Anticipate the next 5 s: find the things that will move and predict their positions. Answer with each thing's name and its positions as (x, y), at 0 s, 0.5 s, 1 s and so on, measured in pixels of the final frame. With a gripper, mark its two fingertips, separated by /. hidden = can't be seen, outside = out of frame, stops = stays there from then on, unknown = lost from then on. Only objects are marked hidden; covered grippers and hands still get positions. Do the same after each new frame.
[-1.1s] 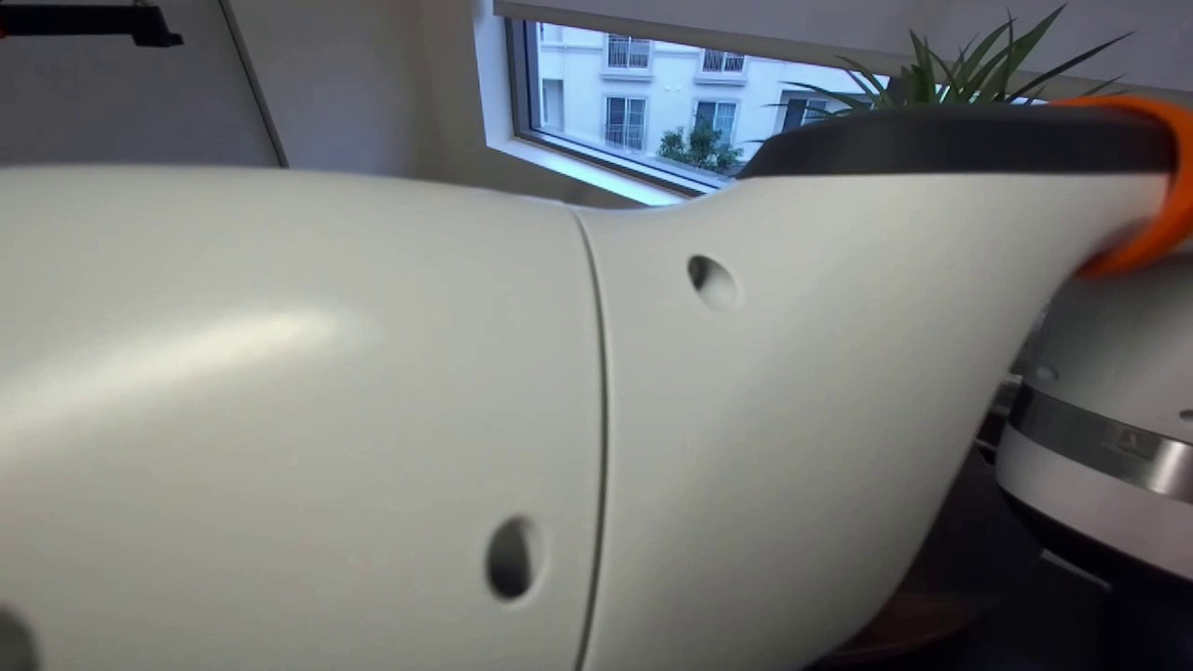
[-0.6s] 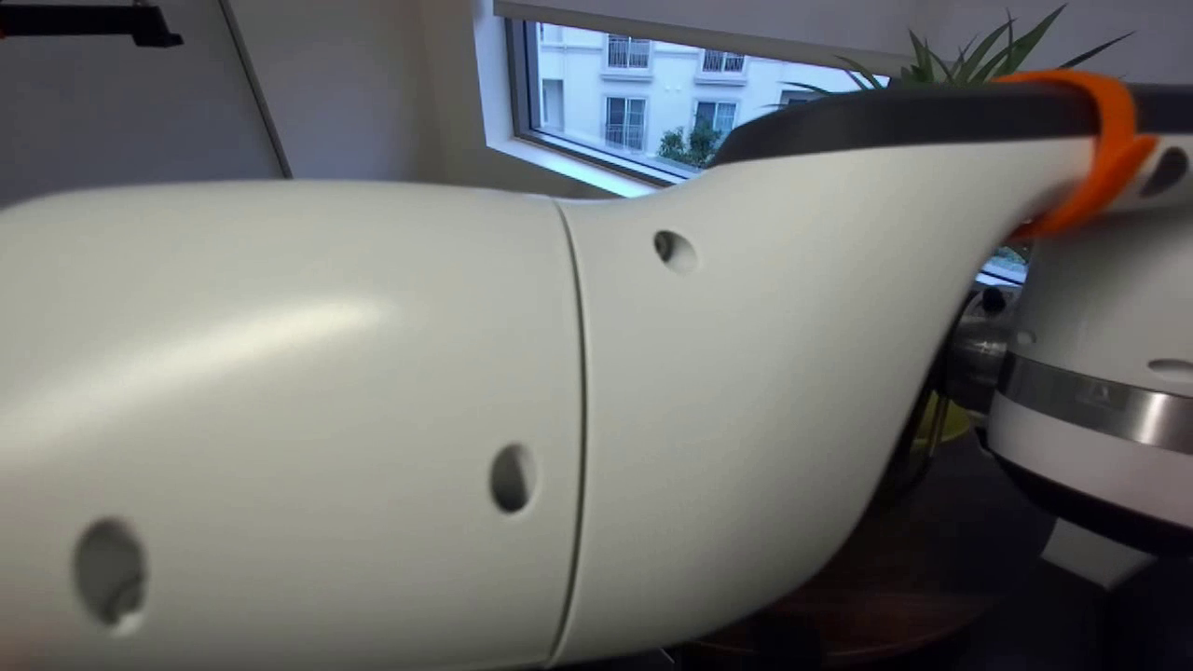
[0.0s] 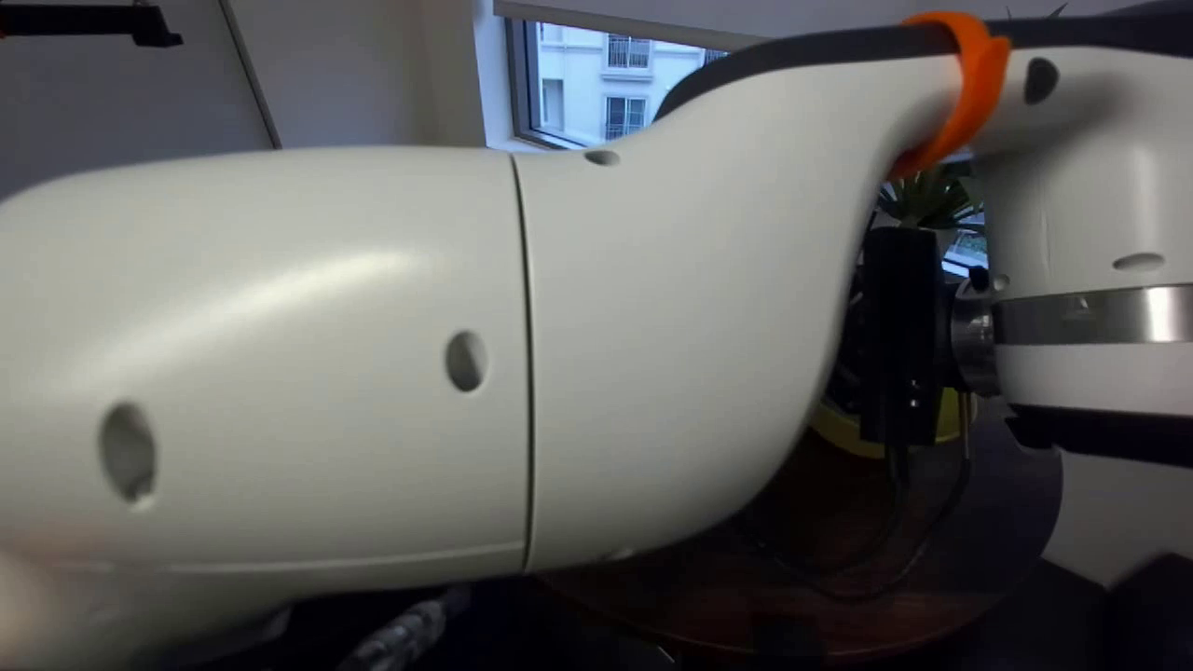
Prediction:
thin dark utensil: hidden hidden (785, 367) (783, 371) (808, 368) (856, 367) (874, 336) (845, 334) (808, 336) (771, 339) (733, 346)
gripper: (779, 351)/(779, 344) (786, 375)/(784, 368) (787, 384)/(784, 377) (787, 387)/(783, 381) (815, 383)/(809, 377) (878, 379)/(870, 374) (904, 349)/(895, 346) (868, 321)/(859, 319) (813, 341)/(807, 336) (771, 358)/(766, 352) (744, 353)/(739, 347)

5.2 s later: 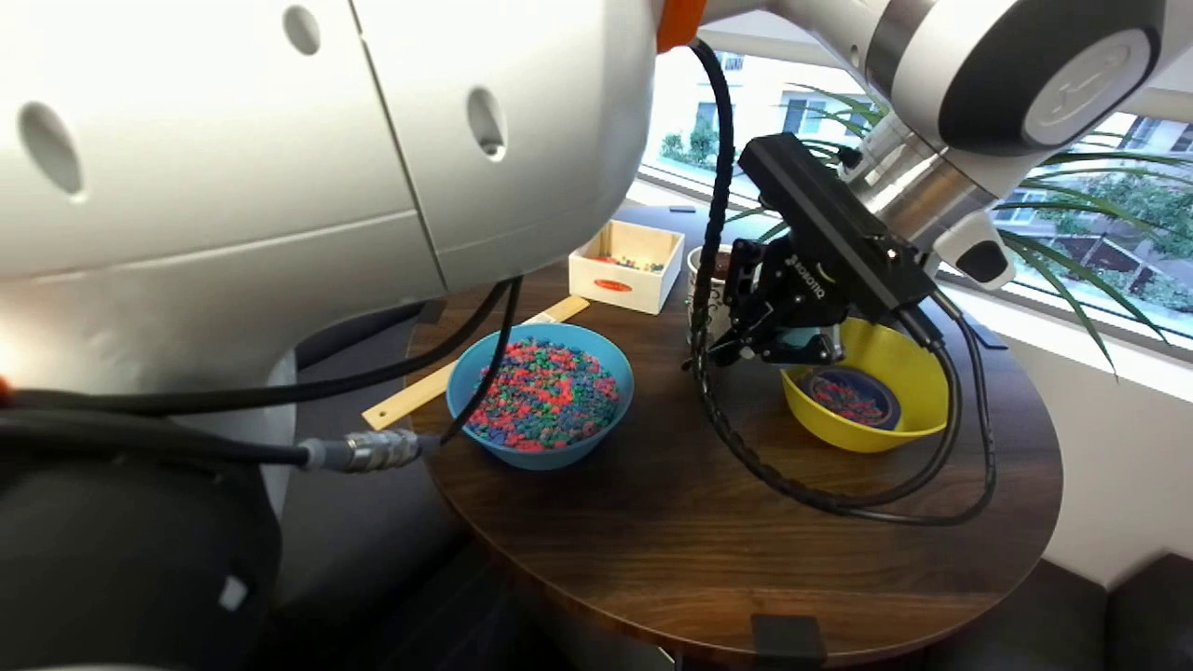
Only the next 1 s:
thin dark utensil: (718, 349) (733, 342) (769, 338)
gripper: (723, 366)/(718, 359) (736, 357)/(732, 350) (776, 349)/(773, 342)

